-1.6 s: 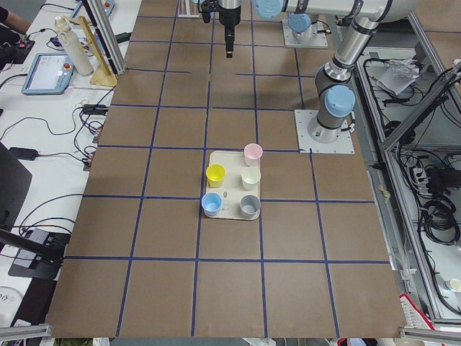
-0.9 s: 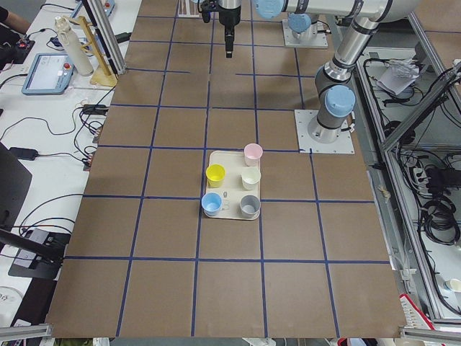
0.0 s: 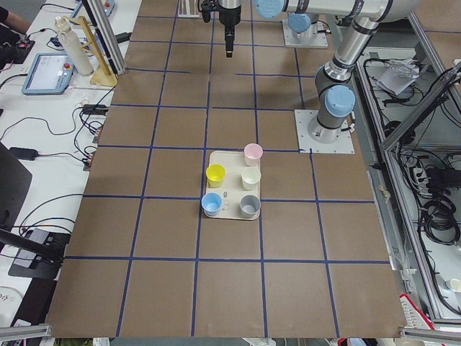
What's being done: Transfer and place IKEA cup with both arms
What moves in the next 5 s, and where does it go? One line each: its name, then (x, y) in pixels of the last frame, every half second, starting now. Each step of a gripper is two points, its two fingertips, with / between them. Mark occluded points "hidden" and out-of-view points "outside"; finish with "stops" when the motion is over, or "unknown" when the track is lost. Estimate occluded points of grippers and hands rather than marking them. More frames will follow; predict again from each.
robot's left gripper: (229, 57)/(229, 43) (229, 57)/(229, 42) (232, 50)/(231, 33) (233, 49)/(232, 28) (235, 48)/(231, 25) (230, 43)/(225, 21) (225, 28)/(220, 7) (224, 28)/(219, 7) (222, 24)/(216, 3) (221, 23)/(216, 3) (220, 18)/(216, 4)
robot's right gripper: outside outside outside outside (214, 1)/(215, 4) outside/(217, 0) outside/(217, 3) outside/(217, 4) outside/(218, 6) stops

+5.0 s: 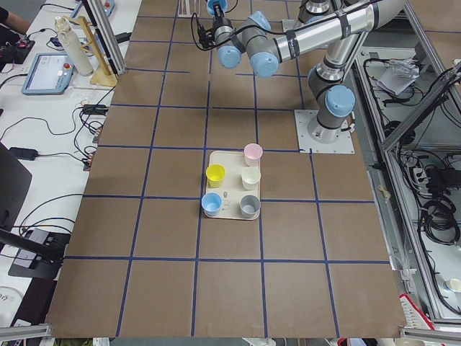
light blue cup: (217, 6) (216, 5) (216, 5) (217, 4) (220, 22) (224, 45) (224, 85) (221, 116) (220, 134) (219, 151) (219, 152)
robot's left gripper: (220, 18)/(216, 4) (219, 14)/(217, 7) (218, 10)/(218, 9) (218, 10)/(218, 9) (223, 21)/(223, 21) (227, 59)/(227, 58) (226, 98)/(226, 97) (220, 130)/(220, 130) (215, 154)/(215, 153) (216, 160)/(216, 159) (217, 160)/(217, 159)
robot's right gripper: outside/(218, 8) outside/(218, 9) outside/(218, 9) outside/(216, 7) outside outside outside outside stops

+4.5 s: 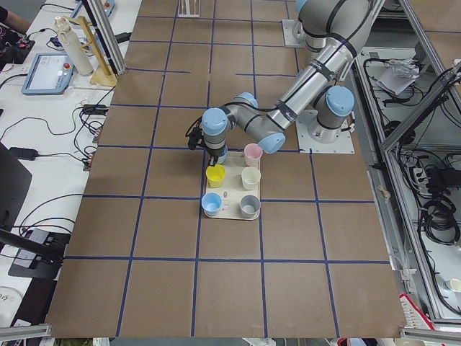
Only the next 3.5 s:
robot's left gripper: (216, 160)/(216, 159) (217, 160)/(217, 159) (217, 160)/(217, 159) (217, 160)/(217, 159) (216, 163)/(220, 149) (215, 152)/(218, 134) (203, 110)/(206, 93) (210, 57)/(210, 42)

